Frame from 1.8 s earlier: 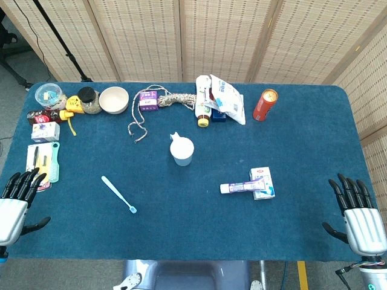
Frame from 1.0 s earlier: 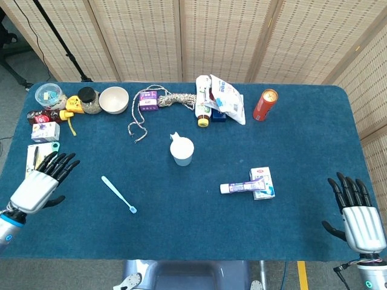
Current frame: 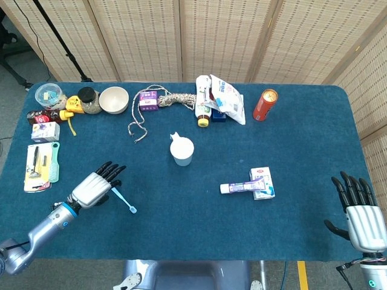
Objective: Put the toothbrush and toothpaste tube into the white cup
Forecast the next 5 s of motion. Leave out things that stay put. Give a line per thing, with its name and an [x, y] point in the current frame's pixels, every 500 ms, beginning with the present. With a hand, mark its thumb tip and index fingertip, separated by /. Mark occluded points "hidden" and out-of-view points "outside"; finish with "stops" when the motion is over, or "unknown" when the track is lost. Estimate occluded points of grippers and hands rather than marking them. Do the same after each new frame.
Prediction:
light blue toothbrush: [119, 195] [119, 195] [120, 194] [121, 194] [121, 193] [122, 191] [130, 185] [152, 168] [175, 151] [182, 146] [181, 146]
left robot hand: [109, 196]/[121, 182] [115, 196]/[125, 185] [119, 195]/[127, 186] [120, 195]/[127, 186] [120, 194]/[127, 187] [121, 192]/[128, 185] [128, 187]/[134, 180] [151, 172]/[156, 166] [176, 156]/[180, 149] [183, 150]/[184, 142] [182, 148]/[181, 138]

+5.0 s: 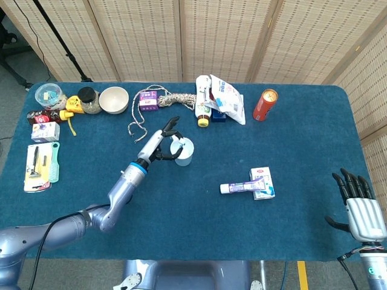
light blue toothbrush: [181, 146] [186, 145] [189, 145] stops
purple and white toothpaste tube: [243, 187] [243, 187] [243, 187] [243, 187] [243, 187] [243, 187] [241, 185] [239, 179] [227, 161] [210, 147] [199, 147]
left robot hand: [182, 148]/[182, 139] [175, 144]/[173, 120] [148, 141]/[147, 107] [69, 164]/[67, 129] [24, 187]/[17, 152] [19, 192]/[11, 157] [20, 192]/[13, 156] [22, 192]/[16, 157] [24, 192]/[18, 157] [25, 192]/[20, 157] [27, 193]/[23, 158]
right robot hand: [325, 217]/[333, 174] [325, 218]/[332, 174] [318, 218]/[319, 174] [287, 218]/[273, 179] [258, 213]/[238, 177] [246, 200]/[228, 172] [242, 191]/[229, 173] [239, 185]/[229, 169] [226, 168]/[215, 154] [206, 153]/[194, 143] [195, 151]/[183, 141]

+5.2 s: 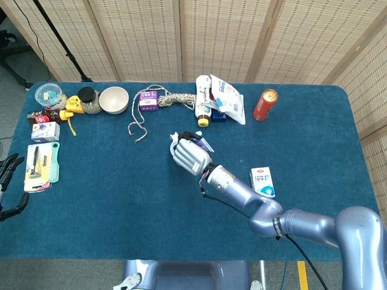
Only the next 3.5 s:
light blue toothbrush: [189, 145] [189, 145] [189, 146] [192, 151] [182, 149] [178, 144] [179, 146] hidden
purple and white toothpaste tube: [195, 147] [190, 150] [186, 152] [184, 155] [178, 155] [178, 153] [177, 153] hidden
white cup: [182, 150] [182, 150] [182, 151] [183, 152] [174, 152] stops
right robot hand: [193, 150]/[180, 138] [192, 151]/[183, 140] [194, 153]/[185, 142] [194, 153]/[186, 143] [190, 154]/[186, 140] [188, 151]/[184, 135] [182, 147]/[183, 131] [179, 141]/[182, 124]

